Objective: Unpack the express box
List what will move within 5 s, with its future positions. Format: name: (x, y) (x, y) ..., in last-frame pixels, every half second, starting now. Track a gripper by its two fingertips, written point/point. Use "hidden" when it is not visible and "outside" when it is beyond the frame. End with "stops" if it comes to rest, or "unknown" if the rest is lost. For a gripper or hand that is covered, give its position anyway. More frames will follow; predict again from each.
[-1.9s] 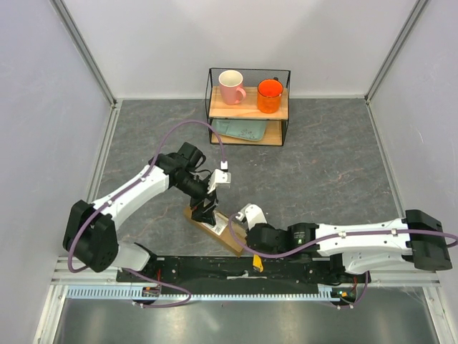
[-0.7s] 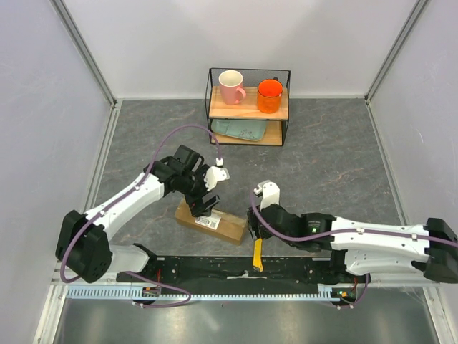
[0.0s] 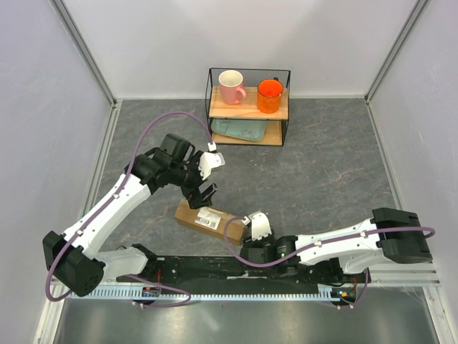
yellow utility knife: hidden hidden (260, 234) (239, 232) (234, 225) (228, 221) (234, 217) (234, 201) (233, 183) (233, 182) (248, 182)
robot's left gripper: (204, 181)/(212, 203) (205, 173)/(214, 196) (210, 177)/(213, 205) (213, 183)/(205, 214) (219, 189)/(208, 216) (217, 204)/(216, 207) (222, 212)/(222, 212) (224, 191)/(224, 191) (222, 197)/(222, 197) (221, 197)/(221, 197) (221, 181)/(218, 208)
robot's right gripper: (252, 254)/(266, 248) (253, 254)/(258, 252) (262, 241)/(267, 239) (239, 236)/(244, 232) (224, 226)/(228, 222) (224, 220)/(227, 217) (224, 199)/(238, 183) (264, 194)/(277, 165) (233, 199)/(244, 173) (215, 186)/(222, 171) (226, 179)/(228, 177)

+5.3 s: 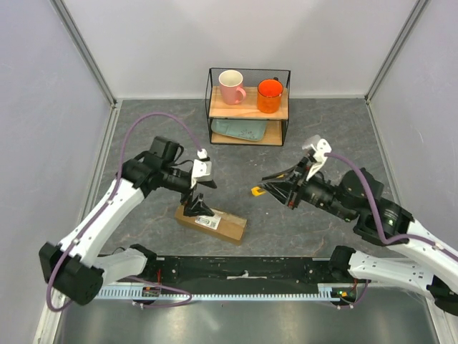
brown cardboard box: (211, 222) (211, 222) (211, 222) (211, 222) (211, 222) (211, 220) (214, 205) (217, 207) (221, 198) stops
yellow utility knife: (274, 183) (283, 189) (283, 190) (282, 191) (281, 192) (281, 192) (282, 190) (281, 196) (279, 199) stops
robot's left gripper: (217, 188)/(215, 213) (215, 205)/(205, 227) (218, 205)/(210, 227) (217, 206)/(210, 228) (216, 208)/(209, 230) (215, 214)/(209, 231) (217, 191)/(213, 211) (220, 197)/(215, 219) (226, 212)/(222, 239) (217, 169)/(222, 189) (221, 175)/(222, 195)
robot's right gripper: (259, 181)/(260, 178) (269, 186)/(271, 184) (268, 187)/(270, 184) (267, 187)/(269, 185) (266, 189)/(268, 187) (266, 189)/(268, 187) (269, 185)/(272, 183) (270, 192)/(272, 191) (268, 196)/(270, 194) stops

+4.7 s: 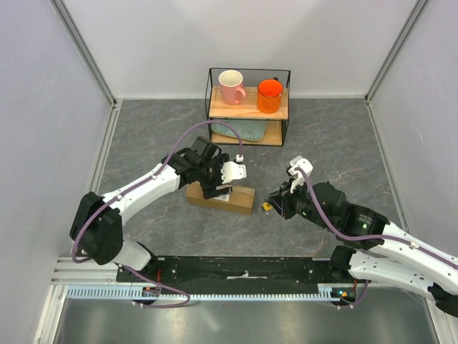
brown cardboard box: (220, 198) (219, 199) (217, 208) (216, 214) stops
robot's left gripper: (220, 173)/(222, 194) (221, 177)/(221, 198) (218, 198)/(216, 220) (217, 200)/(216, 225) (224, 204)/(220, 227) (230, 205)/(224, 228) (229, 194)/(224, 218) (223, 191)/(221, 213) (222, 200)/(220, 220) (219, 207)/(217, 227) (221, 209)/(219, 228)

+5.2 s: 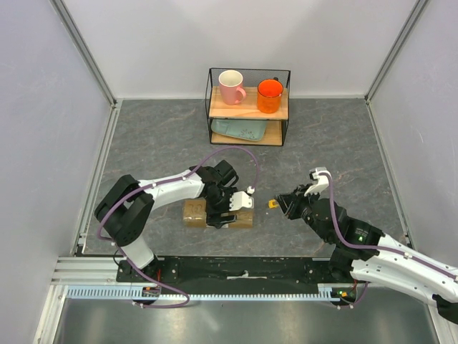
brown cardboard box: (218, 214) (227, 175) (225, 179) (217, 205) stops
yellow utility knife: (287, 200) (298, 190) (317, 170) (294, 166) (272, 170) (263, 173) (260, 176) stops
robot's left gripper: (221, 209)/(220, 227) (231, 166)/(232, 188) (227, 166)/(229, 191) (220, 190)/(222, 214) (220, 185)/(228, 207) (218, 188)/(227, 208) stops
robot's right gripper: (276, 195)/(278, 195) (287, 183)/(289, 183) (304, 161)/(307, 160) (280, 159)/(282, 158) (255, 167)/(257, 165) (248, 167)/(250, 166) (243, 172)/(245, 170) (248, 171)/(250, 169) (248, 171)/(250, 170) (247, 172)/(249, 170) (244, 173)/(245, 171)

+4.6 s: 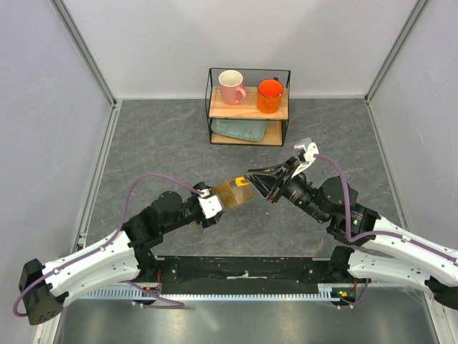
brown cardboard box: (218, 201) (217, 202) (217, 202) (216, 204) (215, 207) (211, 208) (213, 211) (215, 213) (217, 215) (215, 210) (214, 206)
yellow utility knife: (260, 176) (259, 177) (257, 177) (257, 178) (259, 184) (253, 186) (256, 192) (260, 198) (262, 203) (260, 208) (257, 213)
robot's left gripper: (217, 188)/(226, 208) (217, 188)/(226, 208) (217, 189)/(226, 209) (215, 191)/(224, 211) (214, 196)/(222, 216) (209, 197)/(218, 216) (212, 202)/(219, 221) (215, 202)/(222, 222) (216, 202)/(222, 223) (217, 200)/(223, 221) (214, 197)/(222, 217)
robot's right gripper: (245, 172)/(247, 171) (244, 173)/(246, 171) (245, 172)/(247, 171) (242, 174)/(244, 172) (246, 180)/(248, 179) (238, 181)/(240, 180) (241, 190)/(243, 189) (248, 194)/(251, 193) (252, 199)/(254, 198) (254, 201)/(256, 201) (253, 216)/(255, 215)

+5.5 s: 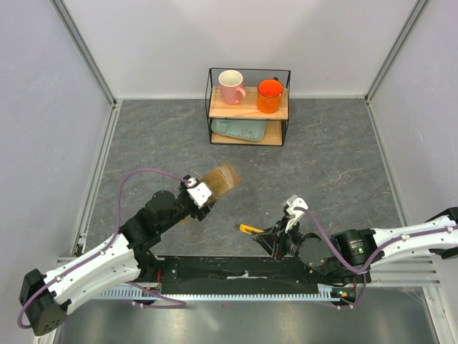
brown cardboard box: (208, 193) (215, 216) (216, 228) (215, 226) stops
yellow utility knife: (258, 231) (261, 214) (263, 223) stops
robot's left gripper: (204, 181)/(217, 198) (220, 202)/(224, 224) (224, 215)/(223, 238) (220, 211)/(222, 233) stops
robot's right gripper: (253, 235)/(256, 233) (259, 219)/(261, 217) (259, 228)/(261, 226) (259, 230)/(261, 229) stops

